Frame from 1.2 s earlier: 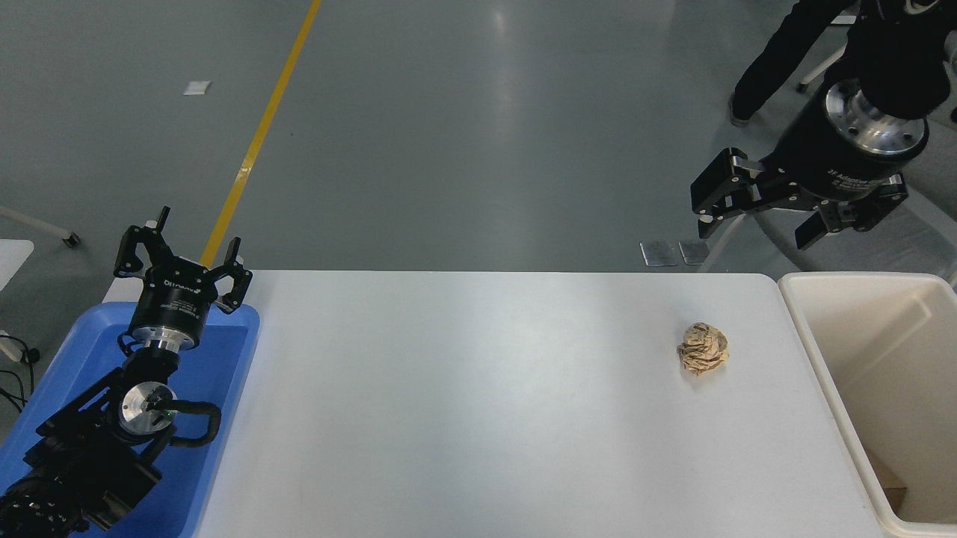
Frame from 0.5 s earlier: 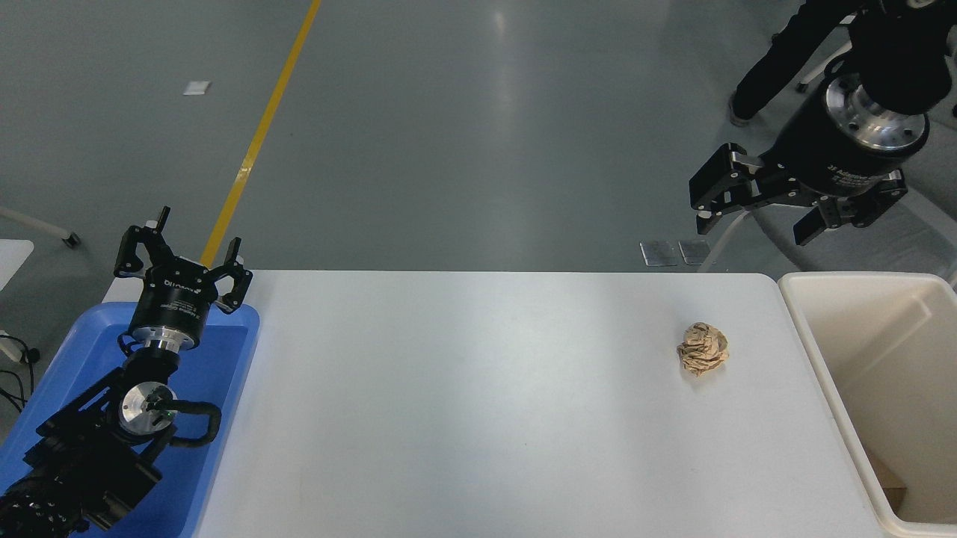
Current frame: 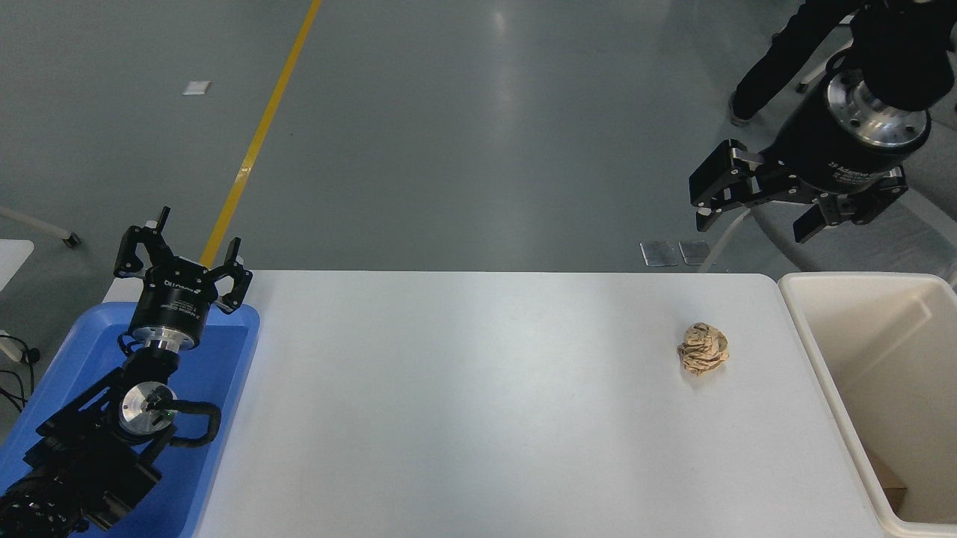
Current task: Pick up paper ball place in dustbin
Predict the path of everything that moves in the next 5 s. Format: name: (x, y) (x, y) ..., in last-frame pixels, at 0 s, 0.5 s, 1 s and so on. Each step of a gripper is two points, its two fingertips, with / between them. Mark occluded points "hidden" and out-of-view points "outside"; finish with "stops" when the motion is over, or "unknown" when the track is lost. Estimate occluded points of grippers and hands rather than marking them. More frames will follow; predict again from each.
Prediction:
robot's right gripper: (707, 227)/(797, 238) (701, 247)/(787, 261) (668, 301)/(740, 313) (672, 325)/(735, 332) (668, 326)/(726, 339) (677, 332)/(730, 345) (680, 338)/(726, 349) (701, 350)/(711, 352) (709, 351)/(709, 351) (711, 354)/(711, 354) (706, 360)/(706, 360)

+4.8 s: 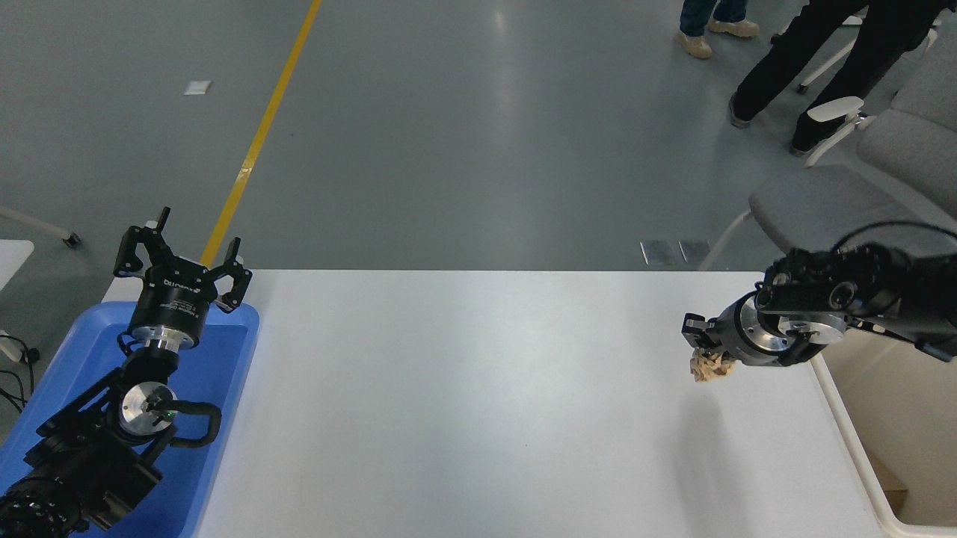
crumpled brown paper ball: (712, 357) (703, 362) (716, 303) (724, 262) (849, 247) hidden hidden hidden hidden hidden hidden
robot's right gripper: (714, 356)/(714, 356) (700, 362)/(700, 362) (716, 307)/(716, 307) (723, 257)/(723, 257) (805, 240)/(805, 240) outside outside outside outside outside outside

